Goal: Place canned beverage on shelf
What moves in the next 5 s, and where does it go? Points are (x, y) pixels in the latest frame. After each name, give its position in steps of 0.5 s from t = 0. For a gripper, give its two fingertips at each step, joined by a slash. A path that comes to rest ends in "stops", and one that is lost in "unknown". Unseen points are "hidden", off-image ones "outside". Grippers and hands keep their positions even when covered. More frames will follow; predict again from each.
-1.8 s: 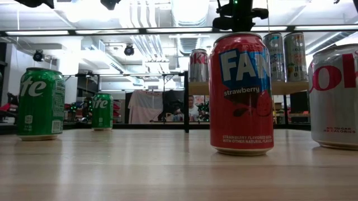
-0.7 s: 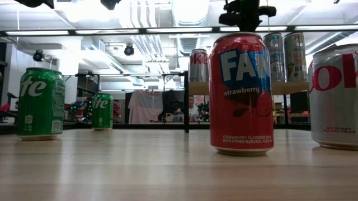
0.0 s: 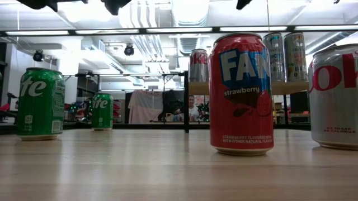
green Sprite can: (41, 104) (41, 104) (41, 104) (41, 104) (41, 104) (41, 104) (44, 100) (61, 80) (77, 59) (95, 38) (97, 35)
robot's left gripper: outside outside (138, 15)/outside (101, 40)/(94, 25) (70, 46)/(58, 31) (59, 65)/(38, 55) (57, 77)/(37, 73) (48, 97)/(29, 100) (58, 85)/(41, 84) (96, 43)/(82, 36) (100, 39)/(86, 32)
robot's right gripper: (239, 10)/(239, 10) outside outside (242, 2)/(242, 2) (238, 11)/(238, 11) (238, 11)/(238, 11) (238, 11)/(238, 11) (237, 11)/(237, 11) outside outside outside

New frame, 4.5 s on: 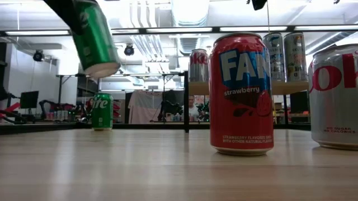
green Sprite can: (95, 38) (97, 35) (128, 10) (161, 17) (185, 23) (199, 28) (211, 34) (213, 33) (218, 27) (232, 17) (245, 8)
robot's left gripper: (96, 43)/(82, 36) (100, 39)/(86, 32) (126, 13)/(112, 4) (170, 7)/(160, 5) (175, 26)/(171, 25) (192, 25)/(190, 25) (205, 32)/(205, 33) (205, 31)/(207, 31) (208, 27)/(209, 26) (211, 19)/(212, 14) (213, 1)/outside
robot's right gripper: outside outside outside (244, 15)/(244, 15) (239, 3)/(239, 3) (238, 17)/(238, 17) (237, 22)/(237, 22) (230, 24)/(233, 26) (217, 28)/(223, 25) (216, 33)/(221, 31) (236, 16)/(240, 21)

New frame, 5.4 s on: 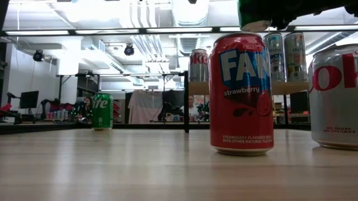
green Sprite can: (254, 3) (253, 3) (254, 3) (242, 18) (232, 40) hidden hidden hidden hidden hidden hidden
robot's left gripper: outside outside outside (238, 18)/(250, 6) (225, 32)/(238, 23) (222, 49)/(237, 43) (220, 57)/(236, 51) (218, 58)/(236, 52) (217, 57)/(237, 50) (217, 45)/(237, 37) (206, 18)/(225, 15)
robot's right gripper: (240, 9)/(243, 17) (240, 9)/(242, 17) (240, 10)/(242, 18) (243, 8)/(248, 21) (250, 5)/(253, 19) (251, 7)/(254, 18) stops

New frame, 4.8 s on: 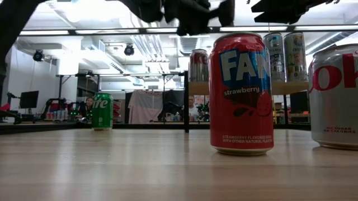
robot's left gripper: (211, 29)/(232, 24) (201, 28)/(213, 26) (186, 30)/(187, 31) (161, 12)/(161, 12) (152, 23)/(152, 23) stops
robot's right gripper: (252, 10)/(254, 20) (252, 8)/(254, 20) (236, 22)/(238, 24) (233, 27)/(233, 27) (221, 30)/(221, 30) (233, 42)/(233, 42) (233, 46)/(233, 46) (233, 47)/(233, 47) (226, 55)/(226, 55) (223, 54)/(223, 54) (233, 48)/(233, 48)

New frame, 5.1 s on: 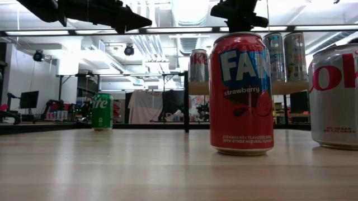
robot's right gripper: (232, 48)/(232, 48) (231, 53)/(231, 53) (219, 50)/(219, 50) (220, 53)/(220, 53) (225, 46)/(225, 46) (230, 49)/(230, 49) (229, 48)/(229, 48) (227, 51)/(227, 51) (221, 38)/(221, 38) (242, 18)/(242, 18) outside

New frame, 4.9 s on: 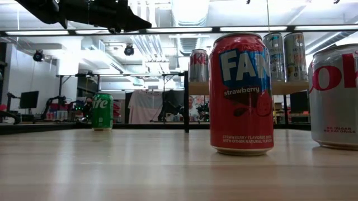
robot's left gripper: (151, 26)/(151, 26) (154, 15)/(154, 15) outside outside outside stops
robot's right gripper: outside outside outside outside outside outside outside outside/(229, 2) (249, 11)/(228, 37) (256, 30)/(233, 57) (238, 60)/(218, 83)

